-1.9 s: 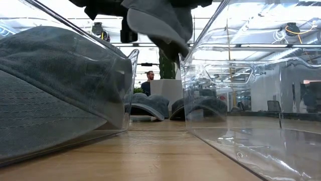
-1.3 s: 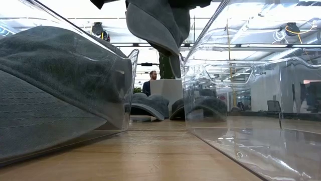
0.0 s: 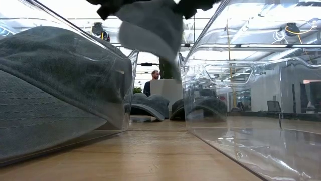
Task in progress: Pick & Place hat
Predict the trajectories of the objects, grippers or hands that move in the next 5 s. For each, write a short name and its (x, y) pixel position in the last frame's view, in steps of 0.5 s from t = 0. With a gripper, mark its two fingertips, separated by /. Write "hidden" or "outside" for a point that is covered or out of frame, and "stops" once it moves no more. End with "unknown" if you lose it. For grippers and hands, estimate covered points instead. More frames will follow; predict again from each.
gray baseball cap: (152, 30) (135, 10) (123, 1) (68, 2) (53, 29) (52, 45) (65, 49) (67, 47) (66, 44) stops
clear plastic bin: (63, 90) (63, 90) (63, 90) (63, 90) (64, 90) (64, 90) (70, 90) stops
gray baseball cap: (56, 90) (56, 90) (56, 90) (56, 90) (57, 92) (57, 93) (64, 97) stops
robot's left gripper: outside outside outside outside outside outside outside outside outside outside (3, 8)/(3, 7)
robot's right gripper: (174, 11)/(172, 13) (180, 29)/(181, 35) (176, 35)/(176, 45) (176, 34)/(175, 43) (173, 26)/(172, 36) (173, 26)/(172, 36) (173, 26)/(172, 36) (173, 26)/(172, 36) (173, 26)/(172, 36) (177, 13)/(175, 24) (177, 13)/(175, 24)

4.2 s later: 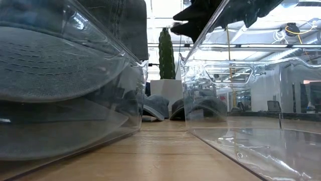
gray baseball cap: (65, 43) (65, 43) (65, 43) (69, 47) (69, 59) stops
clear plastic bin: (72, 90) (72, 90) (72, 90) (77, 90) stops
gray baseball cap: (66, 98) (66, 98) (66, 98) (72, 99) stops
robot's left gripper: outside (33, 0)/outside outside (34, 41)/(34, 41) (23, 57)/(23, 57) (48, 18)/(48, 17) outside outside (96, 20)/(95, 18) (113, 38)/(115, 31) (141, 64)/(137, 57)
robot's right gripper: (175, 19)/(173, 30) (177, 13)/(175, 23) (177, 13)/(175, 24) (177, 12)/(175, 23) (177, 14)/(175, 24) (177, 14)/(175, 25) (180, 21)/(177, 30) (184, 40)/(182, 46) (189, 61)/(189, 64) (188, 61)/(189, 64) (194, 58)/(194, 61)

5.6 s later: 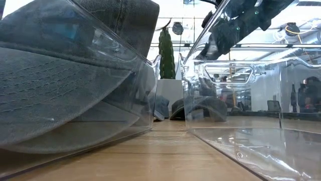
gray baseball cap: (69, 59) (69, 59) (65, 52) stops
robot's left gripper: (136, 72)/(136, 71) (147, 82)/(150, 75) (141, 89)/(143, 84) (145, 78)/(145, 74) (138, 80)/(138, 77) (139, 97)/(139, 97) (141, 98)/(141, 98) (140, 84)/(140, 84) (121, 92)/(127, 91) (125, 95)/(132, 95) (120, 105)/(124, 105)

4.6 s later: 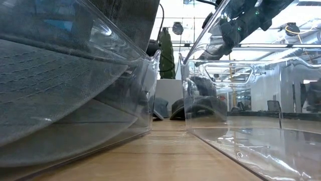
blue-gray baseball cap: (144, 107) (141, 107) (145, 87) (160, 35) (178, 11) (178, 8) (178, 5) hidden hidden (191, 1) hidden
robot's left gripper: (123, 100)/(129, 99) (124, 102)/(125, 102) (137, 66)/(137, 66) (148, 15)/(148, 15) outside outside outside outside (115, 26)/(120, 14) (116, 1)/outside (132, 1)/outside
robot's right gripper: (197, 61)/(196, 64) (196, 60)/(195, 63) (196, 60)/(195, 63) (188, 43)/(188, 53) (188, 25)/(185, 39) (187, 2)/(182, 16) (182, 1)/(182, 2) outside outside outside outside

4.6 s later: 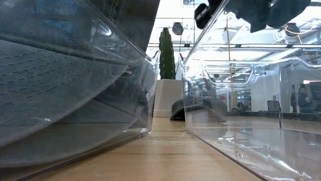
blue-gray baseball cap: hidden hidden hidden hidden (181, 1) hidden hidden (165, 1) (165, 1) hidden hidden
robot's left gripper: (120, 6)/outside outside outside (132, 4)/outside outside outside (139, 1)/outside outside outside outside outside
robot's right gripper: outside outside outside outside outside outside outside outside outside (174, 13)/(174, 16) (190, 0)/(191, 4)

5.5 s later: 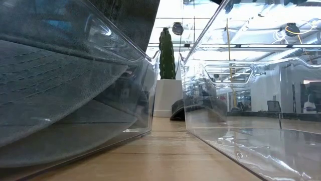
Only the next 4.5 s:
robot's right gripper: outside outside (187, 16)/(188, 18) (174, 17)/(174, 21) outside/(174, 11) outside outside outside outside outside

